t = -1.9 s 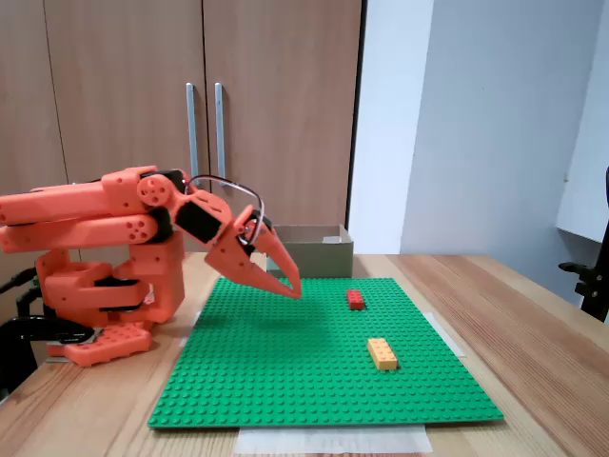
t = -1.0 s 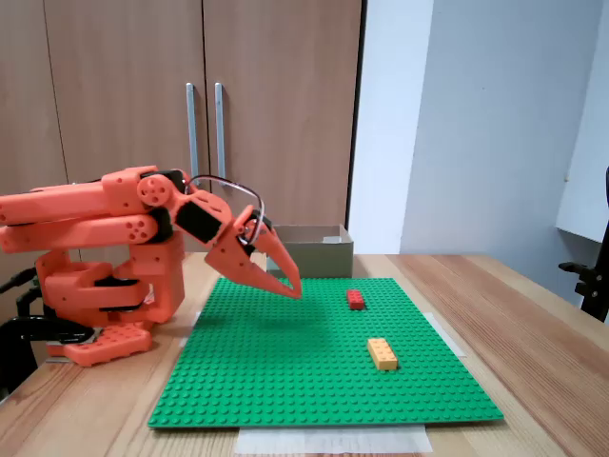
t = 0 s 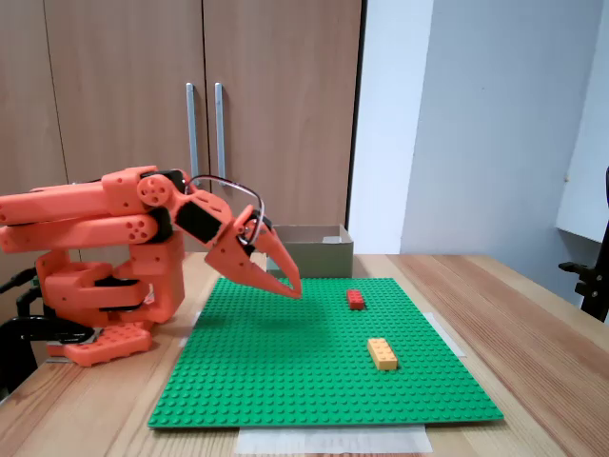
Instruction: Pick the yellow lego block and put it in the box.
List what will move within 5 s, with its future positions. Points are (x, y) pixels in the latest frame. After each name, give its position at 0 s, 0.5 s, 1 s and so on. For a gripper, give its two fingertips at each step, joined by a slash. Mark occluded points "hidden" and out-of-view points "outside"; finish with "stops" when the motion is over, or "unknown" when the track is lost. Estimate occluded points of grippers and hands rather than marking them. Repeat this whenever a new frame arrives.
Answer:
gripper: (291, 312)/(291, 312) (291, 312)/(291, 312) (291, 312)/(291, 312) (291, 312)/(291, 312) (291, 312)/(291, 312) (291, 311)/(291, 311) (298, 300)/(298, 300) (320, 248)/(320, 248) (356, 238)/(356, 238) (379, 289)/(379, 289) (398, 298)/(398, 298)

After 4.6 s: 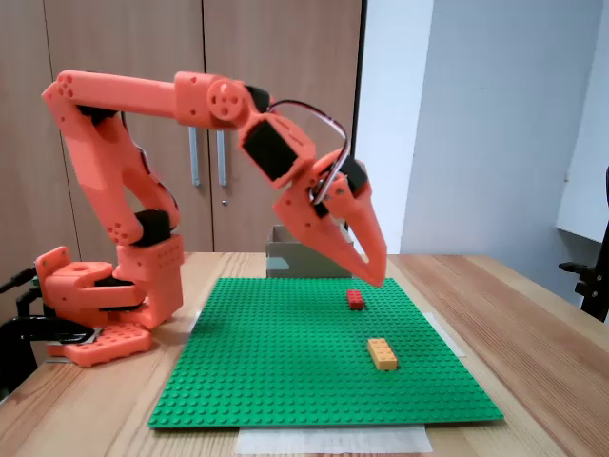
yellow lego block: (383, 354) (383, 354) (383, 354) (383, 354) (383, 354) (383, 354) (386, 340) (381, 315) (343, 245) (313, 192) (311, 205)
gripper: (385, 287)/(385, 287) (404, 298)/(404, 298) (398, 312)/(423, 307) (373, 326)/(430, 318) (369, 350)/(424, 347) (371, 359)/(417, 357) (378, 360)/(395, 358) (384, 319)/(402, 316) (338, 215)/(352, 209) (307, 193)/(317, 188) (299, 214)/(305, 209)

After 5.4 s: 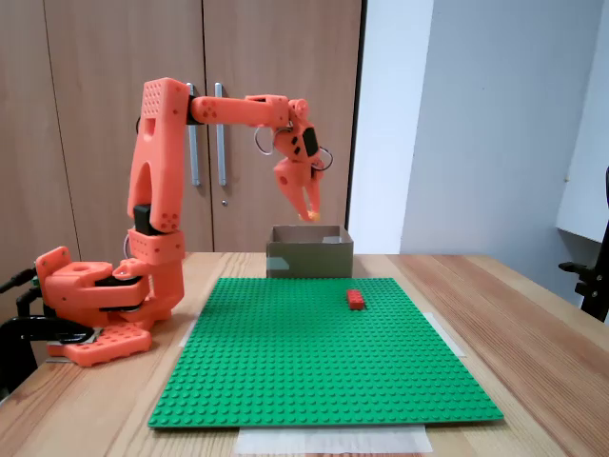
gripper: (307, 218)/(313, 213) (307, 225)/(316, 218) (337, 163)/(344, 157) (382, 181)/(395, 168) (374, 205)/(387, 187) (347, 241)/(355, 229) (313, 298)/(313, 298) (295, 316)/(295, 316) stops

